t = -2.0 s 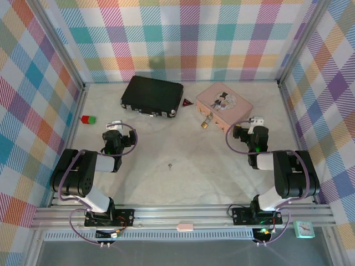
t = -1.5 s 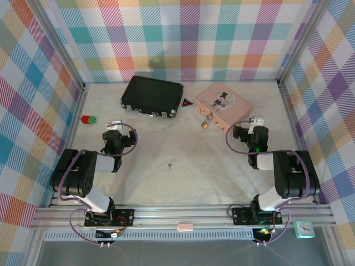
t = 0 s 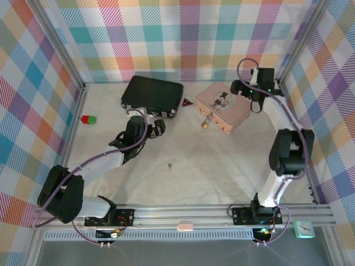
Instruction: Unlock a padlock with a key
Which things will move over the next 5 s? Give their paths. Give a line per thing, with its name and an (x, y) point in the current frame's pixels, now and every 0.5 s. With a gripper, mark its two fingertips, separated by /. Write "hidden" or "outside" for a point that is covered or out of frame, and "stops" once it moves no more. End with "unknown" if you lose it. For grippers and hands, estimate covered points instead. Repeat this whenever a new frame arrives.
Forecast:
pink suitcase with cartoon print: (224, 108) (224, 108) (217, 110) (210, 127) (209, 131) stops
brass padlock: (206, 122) (206, 122) (203, 126) (196, 146) (200, 152) (200, 152) (200, 152) hidden hidden (200, 152) (200, 152)
small silver key: (170, 166) (170, 166) (170, 166) (170, 166) (170, 166) (170, 166) (170, 166) hidden hidden hidden (179, 157)
robot's left gripper: (141, 123)/(160, 121) (140, 130)/(158, 127) (135, 131)/(154, 127) (131, 131)/(150, 126) (120, 139)/(136, 130) (112, 137)/(127, 126) (113, 142)/(127, 131) (115, 141)/(129, 131) (139, 141)/(149, 129) (162, 140)/(166, 125) (172, 137)/(170, 121)
robot's right gripper: (235, 87)/(253, 91) (219, 85)/(234, 86) (204, 94)/(220, 89) (192, 114)/(206, 107) (174, 139)/(187, 129) (164, 162)/(172, 158) (167, 165)/(172, 162) (170, 163)/(170, 163) (178, 147)/(178, 147) (178, 133)/(178, 133) (171, 130)/(171, 130)

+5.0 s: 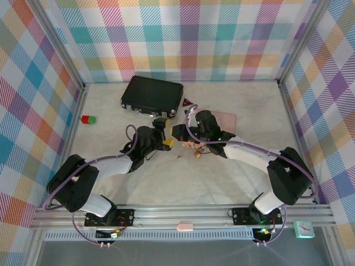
small silver key: (179, 157) (182, 162) hidden hidden hidden hidden (184, 119) (184, 118) (184, 116) (184, 114) (186, 122)
robot's left gripper: (172, 137)/(170, 121) (150, 134)/(152, 118) (138, 138)/(145, 123) (135, 139)/(143, 125) (141, 139)/(149, 125) (163, 133)/(168, 124) (175, 125)/(179, 121) (180, 126)/(183, 122) (182, 124)/(183, 124) (179, 118)/(179, 118) (184, 124)/(184, 124)
robot's right gripper: (171, 130)/(171, 130) (177, 150)/(179, 150) (174, 157)/(181, 154) (180, 159)/(182, 158) (180, 144)/(180, 144) (182, 132)/(182, 132) (189, 118)/(189, 118) (186, 117)/(187, 117) (186, 116)/(186, 116) (196, 114)/(203, 120) (201, 123)/(207, 122)

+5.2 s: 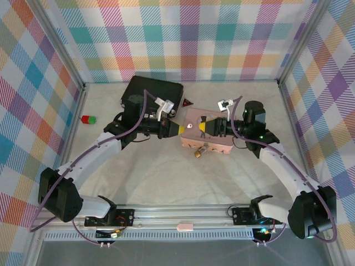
small silver key: (187, 127) (188, 131) (188, 131) (188, 131) (185, 130) (182, 128) (179, 127) (177, 127) (177, 126) (176, 126) (175, 123)
robot's left gripper: (184, 129)/(184, 129) (184, 133)/(184, 133) (184, 133)/(184, 133) (184, 133)/(184, 133) (167, 123)/(175, 117) (176, 126)/(181, 116) (176, 123)/(179, 117) (176, 124)/(178, 117) (175, 124)/(177, 117) (174, 124)/(174, 122) (173, 122)/(173, 122)
robot's right gripper: (200, 125)/(203, 123) (195, 129)/(196, 127) (192, 129)/(192, 128) (190, 129)/(190, 129) (192, 126)/(192, 126) (188, 123)/(188, 122) (181, 126)/(181, 126) (181, 125)/(181, 125) (180, 124)/(180, 124) (178, 126)/(178, 126) (177, 130)/(179, 125)

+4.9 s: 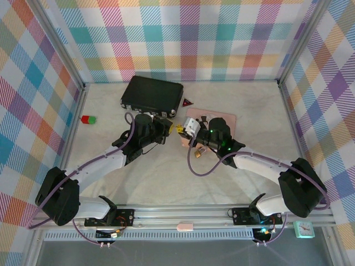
small silver key: (175, 127) (174, 113) (175, 115) (178, 117) (178, 116) (177, 117) (180, 122) stops
robot's left gripper: (173, 123)/(173, 123) (170, 112)/(170, 112) (173, 108)/(173, 108) (175, 107)/(175, 107) (176, 108)/(176, 108) (174, 108)/(177, 109) (177, 113)/(180, 113) (180, 114)/(180, 114) (178, 112)/(178, 112) stops
robot's right gripper: (177, 127)/(178, 127) (175, 127)/(182, 120) (183, 116)/(188, 114) (179, 121)/(181, 119) (179, 118)/(180, 117) (179, 118)/(179, 118) (182, 125)/(182, 125) (182, 125)/(183, 125) (181, 121)/(183, 119) stops

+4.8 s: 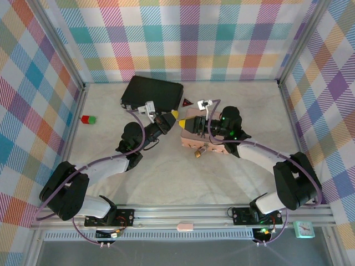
pink suitcase with cartoon print: (209, 131) (209, 131) (209, 131) (209, 131) (209, 131) (209, 130) (209, 130) (209, 129) (208, 123) (207, 115) (207, 114)
brass padlock: (200, 152) (200, 152) (200, 152) (200, 152) hidden hidden hidden hidden hidden (213, 140) (214, 139)
small silver key: (178, 121) (178, 121) (182, 123) hidden hidden hidden hidden hidden (221, 147) stops
robot's left gripper: (177, 112)/(177, 112) (177, 112)/(177, 112) (168, 115)/(176, 115) (183, 146)/(193, 149) (193, 153)/(203, 157) (204, 156)/(214, 161) (204, 153)/(213, 156) (209, 152)/(211, 153) (211, 145)/(213, 145) (217, 137)/(218, 136) (217, 137)/(218, 136)
robot's right gripper: (180, 121)/(181, 120) (180, 121)/(180, 120) (185, 124)/(185, 124) (216, 146)/(216, 146) (224, 149)/(224, 149) (225, 145)/(226, 145) (225, 144)/(225, 144) (226, 143)/(227, 143) (225, 147)/(225, 147) (221, 152)/(221, 152) (222, 148)/(222, 148)

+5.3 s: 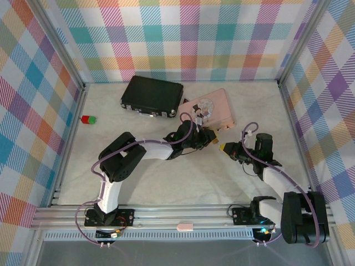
small silver key: (219, 146) (218, 145) (217, 144) (217, 142) (220, 143) (224, 147) (223, 146) (223, 144) (222, 143) (223, 143) (224, 141)
robot's right gripper: (222, 146)/(222, 146) (221, 146)/(221, 146) (220, 144)/(220, 144) (220, 143)/(220, 143) (221, 139)/(221, 139) (228, 145)/(228, 145) (228, 145)/(228, 145) (227, 142)/(227, 142) (228, 140)/(228, 140) stops

